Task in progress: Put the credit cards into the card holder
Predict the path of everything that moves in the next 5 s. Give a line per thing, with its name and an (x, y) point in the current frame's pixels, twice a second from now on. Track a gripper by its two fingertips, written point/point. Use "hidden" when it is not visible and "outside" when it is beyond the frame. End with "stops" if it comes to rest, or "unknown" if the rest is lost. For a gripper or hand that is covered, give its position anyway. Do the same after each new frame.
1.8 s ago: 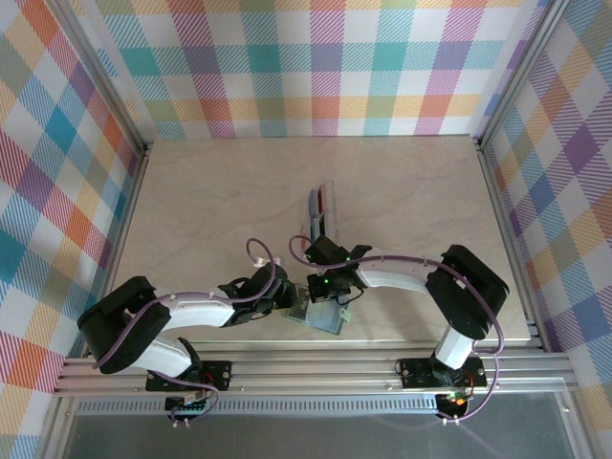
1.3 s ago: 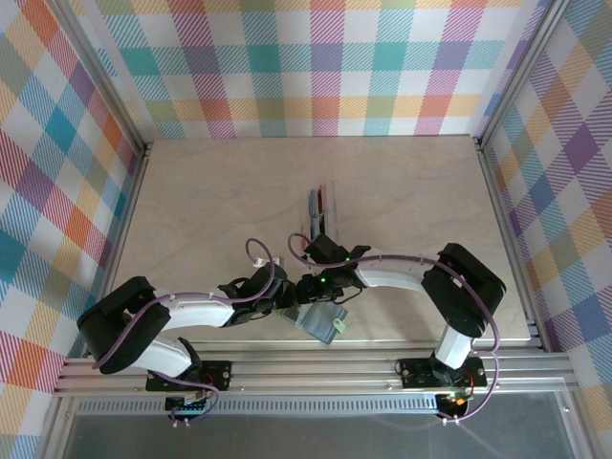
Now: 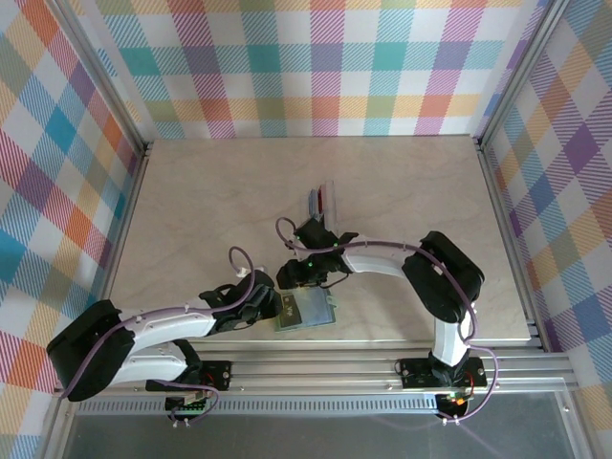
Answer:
robot's left gripper: (271, 305)/(278, 304) (275, 302)/(281, 301) (278, 301)/(283, 300) (279, 300)/(284, 299) (279, 300)/(284, 299) (280, 300)/(285, 298) (270, 302)/(280, 299) (253, 298)/(265, 295) (277, 268)/(289, 264) (287, 255)/(297, 251) (286, 256)/(296, 251)
robot's right gripper: (280, 285)/(293, 284) (289, 276)/(303, 274) (313, 300)/(328, 297) (312, 301)/(328, 298) (309, 301)/(323, 298) (291, 301)/(305, 298) (281, 304)/(296, 302) (290, 288)/(306, 285) (310, 233)/(328, 232) (312, 230)/(329, 228) (308, 229)/(324, 227)

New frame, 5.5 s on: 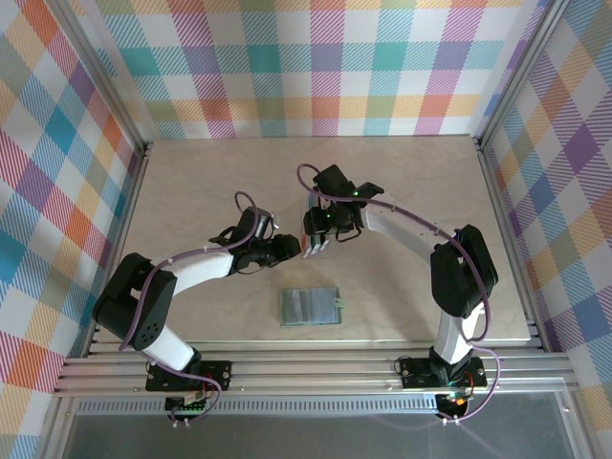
black credit card with gold lettering: (321, 229) (321, 229) (320, 229) (320, 228) (319, 228) (320, 226) (322, 222) (331, 228) (329, 263) (321, 289) (315, 298)
robot's left gripper: (289, 254)/(299, 249) (290, 252)/(299, 247) (288, 251)/(297, 247) (288, 251)/(297, 246) (288, 251)/(297, 246) (288, 251)/(297, 246) (285, 245)/(294, 240) (272, 258)/(284, 253) (271, 281)/(285, 279) (275, 290)/(289, 291) (275, 292)/(288, 293)
robot's right gripper: (310, 228)/(327, 226) (312, 226)/(329, 224) (308, 229)/(323, 227) (307, 230)/(320, 228) (311, 229)/(320, 228) (317, 226)/(320, 226) (325, 222)/(325, 222) (337, 222)/(337, 222) (333, 266)/(333, 266) (326, 290)/(326, 290) (320, 299)/(320, 299)

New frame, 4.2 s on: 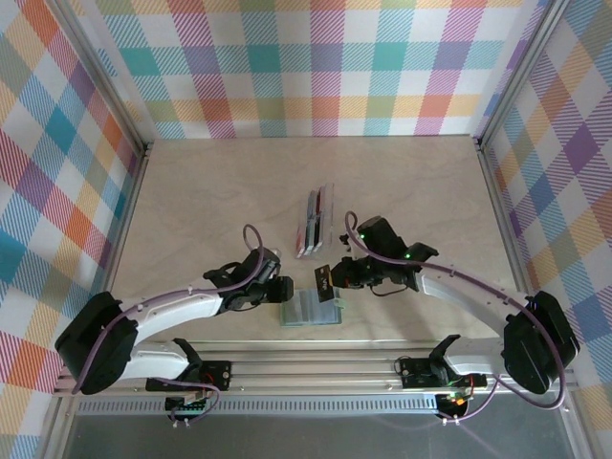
black credit card with gold lettering: (324, 283) (319, 292) (313, 301) (309, 303) (307, 303) (308, 304) (306, 305) stops
robot's left gripper: (275, 289)/(289, 289) (275, 293)/(288, 294) (274, 292)/(287, 293) (273, 293)/(285, 294) (273, 293)/(286, 294) (274, 300)/(279, 301) (276, 304)/(279, 304) stops
robot's right gripper: (330, 281)/(330, 281) (323, 293)/(323, 293) (319, 301)/(319, 301) (314, 299)/(314, 299) (314, 300)/(314, 300) (314, 300)/(314, 300) (311, 303)/(311, 303) (306, 303)/(306, 303) (301, 302)/(301, 302) (303, 301)/(315, 300) (314, 288)/(324, 286)

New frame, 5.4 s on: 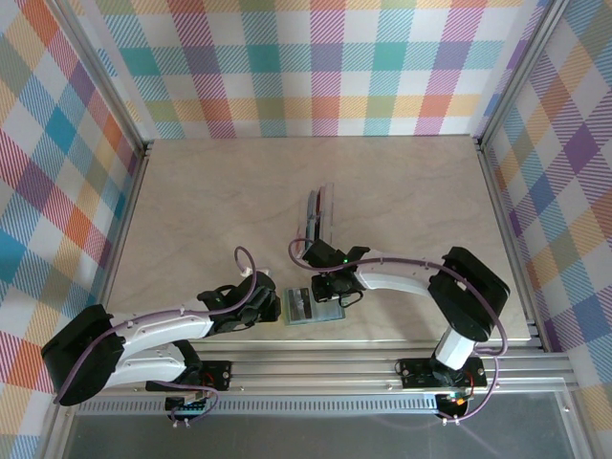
robot's left gripper: (273, 306)/(277, 306) (278, 303)/(283, 303) (280, 305)/(284, 305) (280, 304)/(285, 304) (268, 303)/(275, 303) (261, 304)/(271, 303) (279, 270)/(288, 268) (286, 245)/(293, 241) (291, 250)/(297, 247) stops
robot's right gripper: (320, 294)/(331, 291) (326, 294)/(326, 294) (320, 292)/(320, 292) (289, 293)/(294, 292) (275, 291)/(286, 289) (270, 273)/(283, 270) (311, 228)/(329, 227) (310, 230)/(327, 229) (306, 231)/(320, 231) (309, 232)/(319, 232) (312, 229)/(318, 229)

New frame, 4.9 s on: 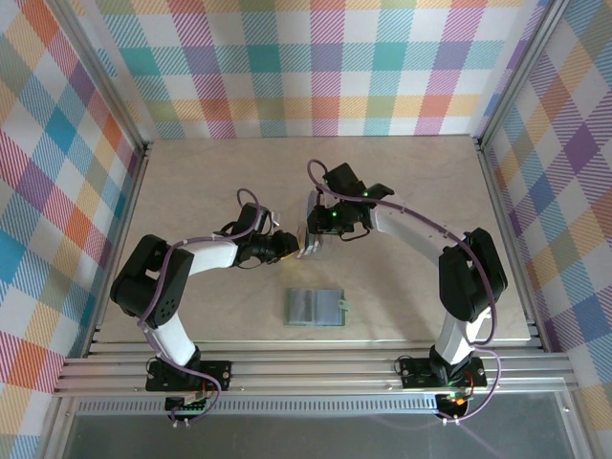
plain black credit card: (318, 229) (320, 226) (334, 222) (331, 251) (329, 280) (327, 292) (326, 295) (326, 301) (323, 303) (322, 306) (323, 308)
robot's left gripper: (292, 251)/(298, 248) (292, 251)/(298, 248) (286, 243)/(292, 240) (280, 276)/(292, 275) (278, 290)/(292, 292) (275, 291)/(289, 293) (281, 294)/(295, 296) (284, 297)/(294, 299) stops
robot's right gripper: (310, 229)/(318, 229) (321, 229)/(321, 229) (337, 224)/(337, 224) (342, 272)/(342, 272) (337, 289)/(337, 289) (334, 292)/(334, 292) (334, 294)/(334, 294) (334, 302)/(334, 302) (329, 303)/(329, 303) (331, 305)/(331, 305) (334, 309)/(334, 309)

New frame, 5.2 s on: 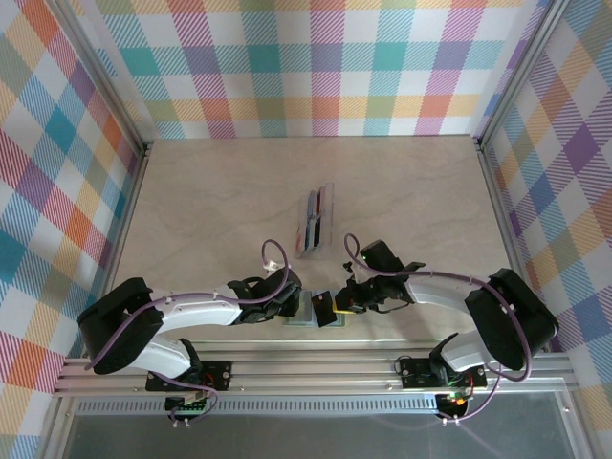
plain black credit card: (323, 309) (321, 308) (319, 306) (314, 307) (307, 309) (300, 309) (302, 309) stops
robot's right gripper: (334, 309)/(334, 309) (331, 310)/(331, 310) (327, 307)/(327, 307) (326, 306)/(326, 306) (318, 307)/(318, 307) (308, 314)/(308, 314) (311, 301)/(319, 301) (322, 299)/(333, 297) (328, 297)/(341, 295) (328, 298)/(337, 296) (329, 299)/(329, 299)

